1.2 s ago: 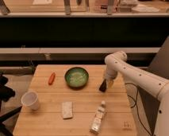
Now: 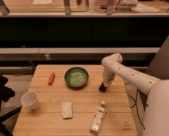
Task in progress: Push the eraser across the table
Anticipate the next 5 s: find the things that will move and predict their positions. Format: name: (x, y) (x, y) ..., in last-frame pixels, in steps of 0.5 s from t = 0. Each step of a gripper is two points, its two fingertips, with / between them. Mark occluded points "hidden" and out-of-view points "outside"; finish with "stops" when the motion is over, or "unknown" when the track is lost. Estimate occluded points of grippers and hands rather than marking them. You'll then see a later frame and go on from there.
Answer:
black eraser: (104, 85) (104, 85) (104, 86) (103, 86) (103, 86) (103, 86) (103, 86) (103, 86) (101, 86) (99, 86) (97, 86)
robot's right gripper: (106, 85)/(105, 85) (103, 86)/(103, 85) (103, 87)/(103, 86) (102, 87)/(102, 86) (97, 86)/(97, 85) (100, 85)/(99, 85) (109, 86)/(109, 85) (113, 87)/(113, 86) (104, 87)/(104, 86) (101, 88)/(100, 87) (98, 89)/(98, 88)

